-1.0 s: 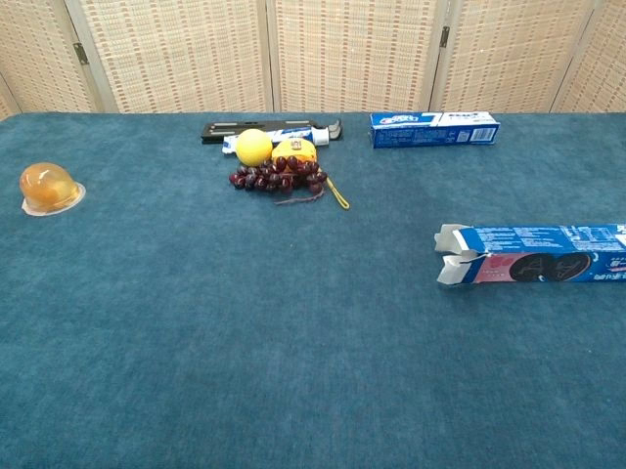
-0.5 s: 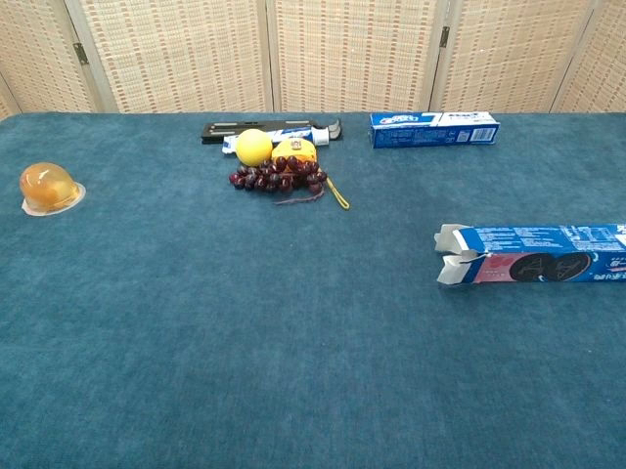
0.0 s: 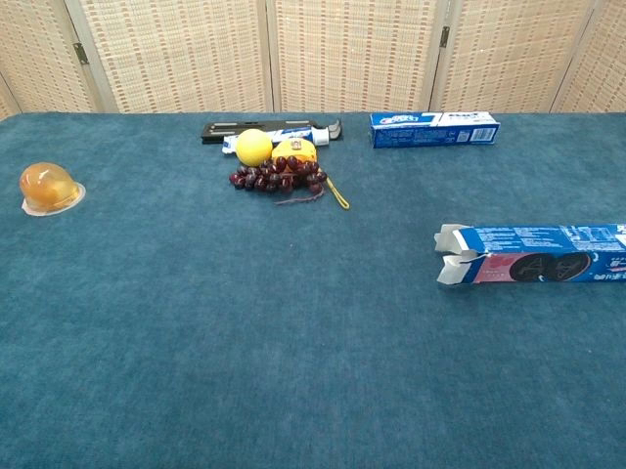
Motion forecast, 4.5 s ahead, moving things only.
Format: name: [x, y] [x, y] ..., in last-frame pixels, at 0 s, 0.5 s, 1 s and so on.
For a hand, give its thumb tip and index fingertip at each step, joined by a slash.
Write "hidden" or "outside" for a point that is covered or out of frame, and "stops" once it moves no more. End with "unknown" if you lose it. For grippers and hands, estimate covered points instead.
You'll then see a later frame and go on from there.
long blue Oreo box: [548, 254] [548, 254] [548, 254] [546, 248] [543, 234] [565, 183] [599, 132] [597, 129] [542, 104] [514, 197]
blue Oreo cookie packet: hidden hidden hidden hidden hidden [474, 229] [489, 227] [481, 224] [479, 224] hidden
black robot hand: outside outside [624, 262]/[619, 222] [624, 257]/[616, 218] [624, 238]/[614, 200] [624, 151]/[624, 115] outside outside outside [608, 220]/[589, 180]

